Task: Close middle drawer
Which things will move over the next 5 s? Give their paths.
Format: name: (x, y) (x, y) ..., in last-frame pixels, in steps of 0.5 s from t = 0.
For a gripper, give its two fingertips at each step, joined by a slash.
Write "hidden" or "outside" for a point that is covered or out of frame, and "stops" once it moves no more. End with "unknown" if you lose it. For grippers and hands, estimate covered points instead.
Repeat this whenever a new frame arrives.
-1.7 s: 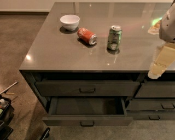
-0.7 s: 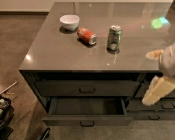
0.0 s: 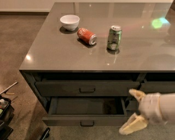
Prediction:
dark gray drawer with black handle: (87, 112) (87, 112) (87, 112) (87, 112) (87, 112) (87, 112) (87, 112) (87, 112) (87, 111) (87, 109) (87, 106)
robot gripper: (130, 91)/(121, 132) (126, 107)/(115, 138) (125, 115)/(114, 139) (124, 120)/(114, 139) (118, 126)/(111, 139) (113, 132)/(110, 139) (111, 131)/(110, 134) (110, 126)/(109, 128) (108, 121)/(108, 123) (108, 117)/(107, 119) (108, 111)/(107, 113)

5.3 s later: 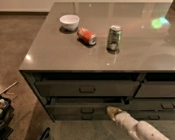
robot gripper: (108, 107)/(107, 109) (109, 107)/(108, 109) (109, 107)/(109, 109) (107, 107)/(106, 108) (105, 105)/(104, 106) (102, 104)/(102, 106) (102, 104)/(101, 106) (107, 106)/(106, 107) (115, 108)/(115, 110) (121, 110)/(121, 112) (126, 107)/(118, 116)

